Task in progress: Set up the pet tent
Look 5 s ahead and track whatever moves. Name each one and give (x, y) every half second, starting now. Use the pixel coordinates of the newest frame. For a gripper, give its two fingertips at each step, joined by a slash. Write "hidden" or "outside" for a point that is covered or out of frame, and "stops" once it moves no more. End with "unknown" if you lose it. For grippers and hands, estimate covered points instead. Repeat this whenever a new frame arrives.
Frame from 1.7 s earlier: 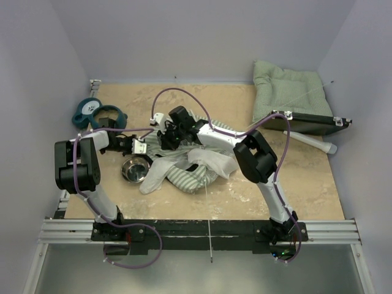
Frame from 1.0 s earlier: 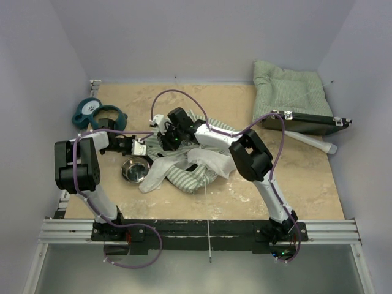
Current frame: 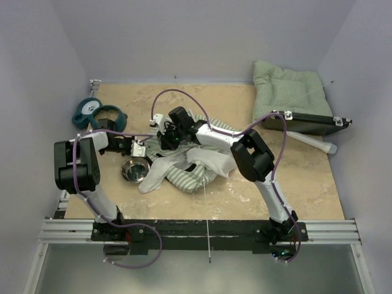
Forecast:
green striped pet tent with poles: (188, 154) (188, 153) (187, 153) (187, 153) (186, 153) (185, 153) (184, 153) (184, 153) (181, 148) stops
robot's left gripper: (143, 147)/(143, 148) (143, 147)/(143, 148) (142, 145)/(142, 146) (142, 143)/(142, 147) (145, 144)/(145, 148) (142, 145)/(142, 146) (146, 142)/(146, 146) (145, 145)/(145, 145) (137, 144)/(137, 145) (163, 120)/(162, 136) (213, 126)/(213, 139)
robot's right gripper: (163, 147)/(163, 147) (162, 147)/(162, 147) (159, 146)/(159, 146) (158, 148)/(158, 147) (152, 147)/(152, 147) (156, 147)/(157, 145) (158, 146)/(158, 145) (158, 147)/(158, 146) (164, 129)/(172, 115) (173, 32)/(174, 29) (187, 10)/(185, 18)

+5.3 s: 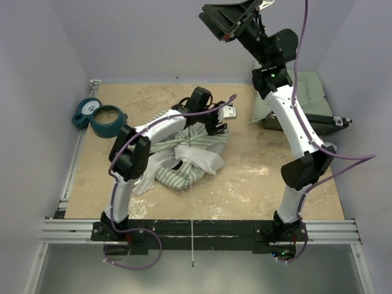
green striped pet tent with poles: (180, 148) (178, 147) (168, 139) (167, 138) (167, 137) (167, 135) (166, 134) (166, 134) (167, 128) (165, 118) (180, 94)
robot's left gripper: (224, 119)/(225, 133) (242, 127)/(242, 133) (230, 121)/(230, 121) (227, 120)/(227, 120) (227, 114)/(227, 114) (226, 110)/(226, 110) (224, 107)/(224, 107) (223, 107)/(223, 107) (216, 95)/(216, 95) (208, 63)/(208, 63) (193, 56)/(193, 56)
robot's right gripper: (202, 7)/(199, 14) (218, 44)/(217, 48) (227, 120)/(236, 113) (220, 135)/(230, 137) (216, 144)/(226, 145) (206, 145)/(216, 144) (198, 136)/(210, 134) (193, 136)/(200, 134) (194, 117)/(194, 117) (197, 86)/(197, 86) (210, 67)/(210, 67)

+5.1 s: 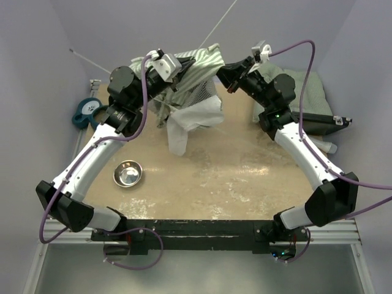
green striped pet tent with poles: (183, 89) (203, 87) (223, 92) (237, 105) (234, 105) (233, 111) (233, 116) (233, 117) (233, 118) (234, 122) (235, 126)
robot's left gripper: (193, 57)/(193, 57) (200, 56)/(200, 56) (194, 66)/(194, 66) (180, 83)/(189, 95) (169, 126)/(177, 144) (143, 88)/(151, 91) (196, 85)/(194, 93) (205, 96)/(203, 103) (208, 101)/(208, 101) (201, 103)/(201, 103) (201, 107)/(201, 107)
robot's right gripper: (213, 65)/(213, 65) (226, 59)/(226, 59) (227, 53)/(227, 53) (225, 80)/(225, 80) (220, 76)/(220, 75) (222, 83)/(222, 83) (218, 96)/(218, 96) (218, 97)/(218, 97) (215, 101)/(215, 101) (205, 102)/(217, 76) (207, 102)/(212, 84)

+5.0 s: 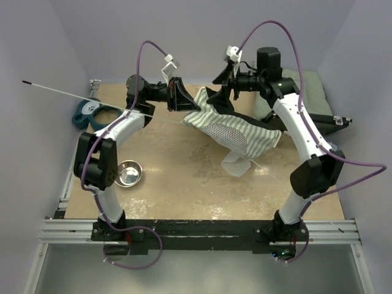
green striped pet tent with poles: (235, 126) (235, 126) (235, 126) (233, 126) (232, 127) (232, 125) (233, 118) (233, 111) stops
robot's left gripper: (201, 107)/(201, 107) (201, 107)/(201, 107) (200, 107)/(200, 107) (196, 105)/(196, 105) (195, 107)/(195, 107) (195, 106)/(195, 106) (140, 75)/(149, 78) (82, 79)/(91, 77) (88, 52)/(96, 63) (77, 29)/(84, 37) (62, 9)/(69, 17)
robot's right gripper: (207, 101)/(213, 82) (201, 106)/(203, 88) (202, 98)/(202, 95) (203, 102)/(204, 97) (200, 103)/(203, 87) (198, 98)/(198, 98) (203, 90)/(203, 90) (206, 72)/(206, 72) (208, 68)/(208, 68) stops

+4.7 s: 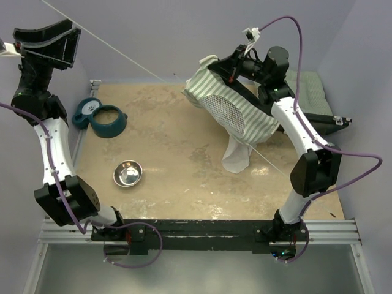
green striped pet tent with poles: (233, 107) (230, 110) (226, 113) (218, 118) (208, 126) (205, 129) (205, 130) (205, 130) (205, 131) stops
robot's left gripper: (68, 18)/(75, 26) (65, 7)/(68, 12) (84, 11)/(84, 11) (155, 39)/(155, 39) (178, 90)/(178, 90) (178, 108)/(178, 108) (174, 112)/(174, 112) (176, 115)/(176, 115) (177, 118)/(177, 118) (177, 120)/(177, 120) (177, 117)/(177, 117)
robot's right gripper: (209, 66)/(209, 66) (207, 67)/(207, 67) (202, 71)/(202, 71) (190, 78)/(190, 78) (186, 87)/(187, 87) (188, 92)/(188, 92) (192, 94)/(192, 94) (195, 92)/(195, 92) (196, 96)/(196, 96) (194, 98)/(194, 98) (192, 99)/(192, 99)

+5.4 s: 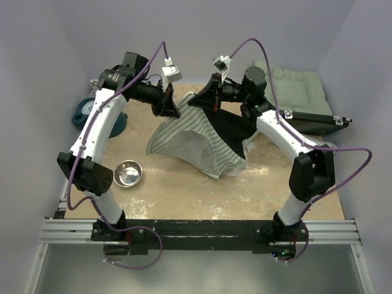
green striped pet tent with poles: (203, 135) (203, 134) (202, 129) (190, 115) (186, 104) (188, 110) (189, 109) (190, 106) (185, 95) (180, 84) (186, 89)
robot's left gripper: (180, 116)/(180, 116) (179, 114)/(180, 116) (165, 106)/(168, 112) (151, 90)/(152, 91) (140, 76)/(148, 83) (136, 79)/(145, 87) (138, 84)/(146, 90) (142, 82)/(150, 89) (101, 71)/(112, 76) (127, 72)/(138, 90) (142, 70)/(146, 93)
robot's right gripper: (189, 102)/(189, 101) (186, 103)/(186, 103) (185, 95)/(185, 94) (202, 83)/(207, 63) (230, 86)/(245, 59) (200, 125)/(204, 100) (190, 147)/(186, 125) (183, 128)/(183, 128) (191, 101)/(191, 101) (194, 88)/(194, 88) (191, 81)/(191, 81)

